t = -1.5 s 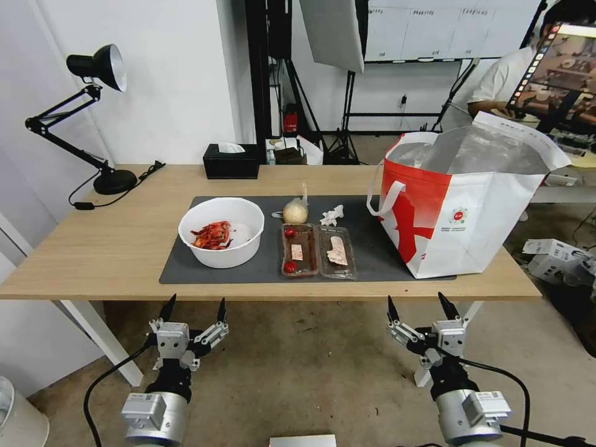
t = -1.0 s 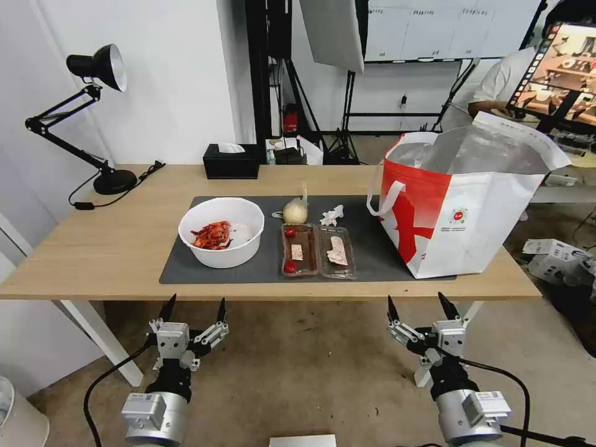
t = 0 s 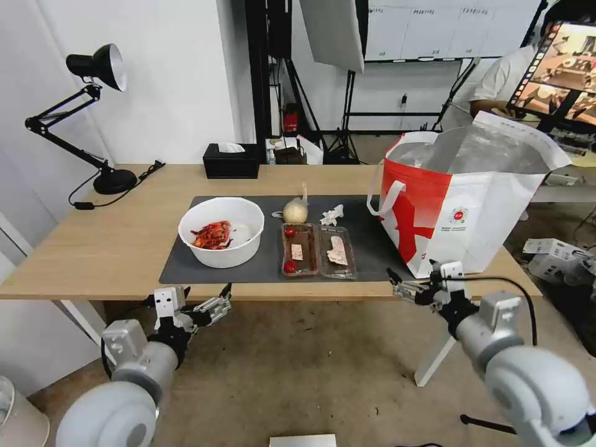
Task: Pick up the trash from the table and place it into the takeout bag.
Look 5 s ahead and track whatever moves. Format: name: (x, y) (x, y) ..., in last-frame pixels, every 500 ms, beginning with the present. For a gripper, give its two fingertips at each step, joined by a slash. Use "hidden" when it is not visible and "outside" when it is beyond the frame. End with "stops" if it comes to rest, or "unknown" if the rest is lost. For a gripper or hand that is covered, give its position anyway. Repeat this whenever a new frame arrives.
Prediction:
robot's left gripper: (187, 289)/(229, 283) (183, 267)/(227, 262) (184, 263)/(229, 260) (183, 264)/(228, 262) (179, 285)/(226, 283) (181, 289)/(227, 288) (180, 290)/(227, 290) (178, 292)/(225, 291) stops
robot's right gripper: (433, 262)/(389, 270) (428, 252)/(386, 261) (413, 244)/(374, 249) (410, 242)/(372, 244) (401, 269)/(364, 269) (391, 278)/(353, 280) (349, 283)/(331, 257) (338, 279)/(322, 250) (334, 284)/(317, 255) (329, 282)/(313, 253) (327, 280)/(312, 251)

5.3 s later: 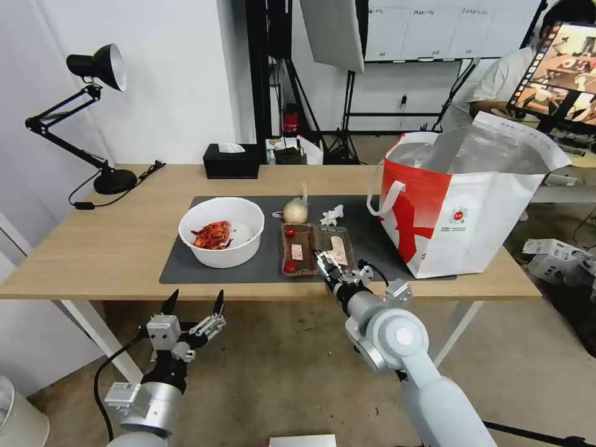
clear plastic clamshell food box: (318, 251) (318, 250) (318, 245) (311, 246) (304, 247) stops
robot's left gripper: (176, 293)/(222, 292) (177, 295)/(223, 294) (176, 296)/(222, 295) (174, 295)/(221, 294) (174, 293)/(220, 292) (182, 286)/(225, 283) (239, 280)/(266, 265) (244, 264)/(267, 247) (258, 260)/(282, 244) (270, 263)/(295, 247) (272, 265)/(297, 250)
robot's right gripper: (327, 281)/(312, 251) (330, 275)/(317, 245) (340, 252)/(320, 229) (303, 255)/(281, 234) (307, 246)/(284, 226) (312, 196)/(295, 206) (293, 215)/(293, 216) (284, 218)/(283, 218) (287, 221)/(287, 221) (290, 225)/(290, 225) (291, 225)/(291, 225)

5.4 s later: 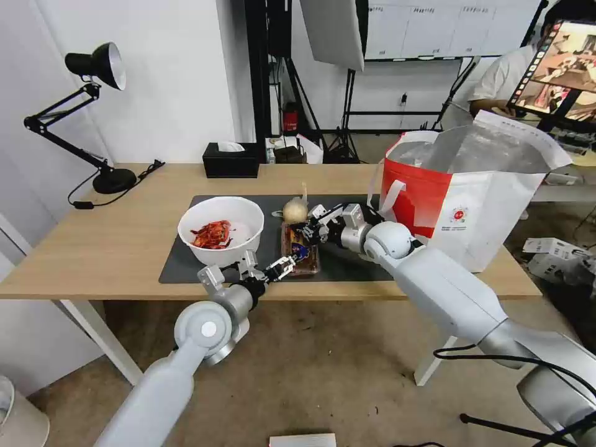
clear plastic clamshell food box: (300, 249) (301, 249) (302, 250) (302, 243) (305, 211) (319, 155) (365, 115) (458, 99) hidden hidden hidden
robot's left gripper: (273, 267)/(299, 252) (280, 264)/(296, 254) (287, 260)/(289, 259) (288, 259)/(288, 259) (279, 231)/(279, 231) (285, 171)/(285, 170) (356, 110)/(356, 110) (433, 116)/(433, 116) (421, 134)/(425, 136) (409, 112)/(438, 124) (270, 172)/(310, 182)
robot's right gripper: (292, 226)/(292, 226) (292, 226)/(292, 226) (293, 227)/(293, 227) (294, 218)/(294, 218) (343, 201)/(329, 202) (402, 249)/(366, 255) (418, 274)/(378, 283) (411, 278)/(372, 288) (410, 279)/(371, 289) (412, 277)/(372, 288) (430, 269)/(387, 278)

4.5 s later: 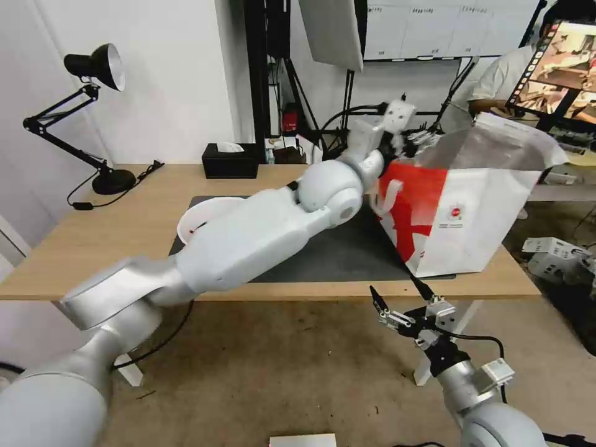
robot's left gripper: (409, 112)/(438, 124) (270, 172)/(310, 182) (199, 246)/(241, 251) (179, 279)/(222, 282) (183, 281)/(225, 285) (178, 277)/(222, 280) (174, 282)/(217, 283) stops
robot's right gripper: (412, 277)/(372, 288) (430, 269)/(387, 278) (437, 274)/(392, 281) (430, 290)/(387, 298) (426, 292)/(384, 300) (377, 242)/(342, 255) (354, 203)/(321, 208) (348, 202)/(316, 206) (344, 210)/(313, 212) (338, 219)/(320, 219) (334, 215)/(332, 215)

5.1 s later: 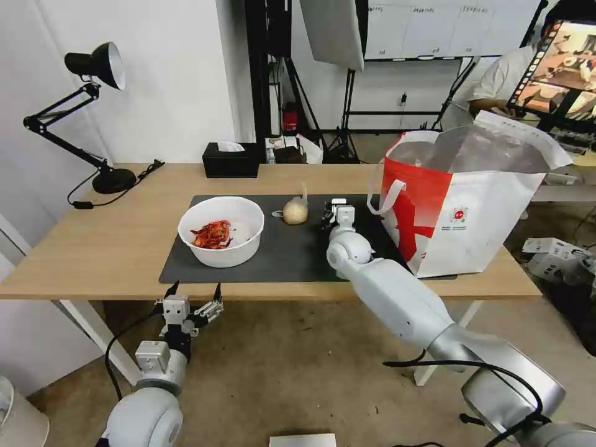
crumpled white tissue: (332, 207) (359, 154) (394, 121) (424, 120) (429, 121) hidden hidden hidden hidden hidden hidden
robot's left gripper: (176, 283)/(220, 284) (176, 282)/(219, 283) (175, 280)/(219, 278) (172, 277)/(216, 276) (173, 275)/(217, 274) (175, 272)/(219, 271) (172, 270)/(218, 270) (157, 294)/(205, 295) (159, 300)/(206, 301) (162, 299)/(208, 301) (169, 293)/(214, 295)
robot's right gripper: (333, 211)/(332, 211) (340, 155)/(340, 155) (389, 121)/(389, 121) (435, 123)/(418, 119) (456, 129)/(416, 119) (454, 127)/(409, 119) (403, 196)/(362, 211) (400, 289)/(359, 300) (401, 292)/(360, 302) (400, 293)/(360, 303) (396, 269)/(357, 279)

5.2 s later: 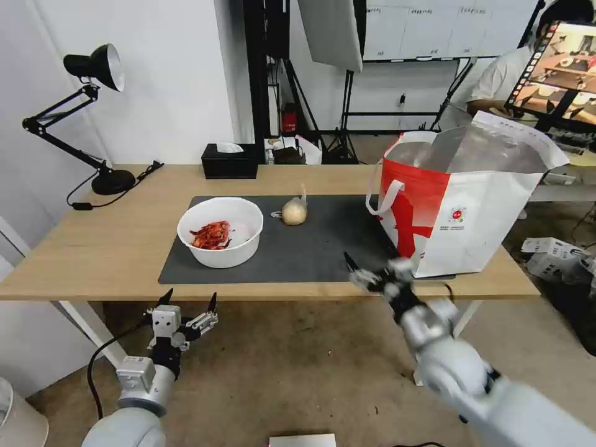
round beige food in plastic wrap: (295, 210) (295, 210) (295, 210) (296, 210) (298, 202) (342, 171) (412, 129) (444, 111) (422, 128) (408, 138) hidden
robot's left gripper: (170, 291)/(216, 294) (163, 292)/(209, 294) (160, 294)/(206, 295) (160, 296)/(205, 297) (159, 296)/(205, 297) (156, 294)/(203, 295) (163, 297)/(210, 298) (161, 297)/(209, 298) (162, 294)/(209, 296) stops
robot's right gripper: (380, 239)/(343, 248) (321, 196)/(289, 203) (309, 194)/(279, 203) (309, 206)/(283, 213) (303, 208)/(294, 210) (326, 157)/(323, 157) (439, 104)/(435, 105) (456, 118)/(446, 118) (474, 115)/(438, 116) (481, 119)/(430, 120) (485, 122)/(433, 124)

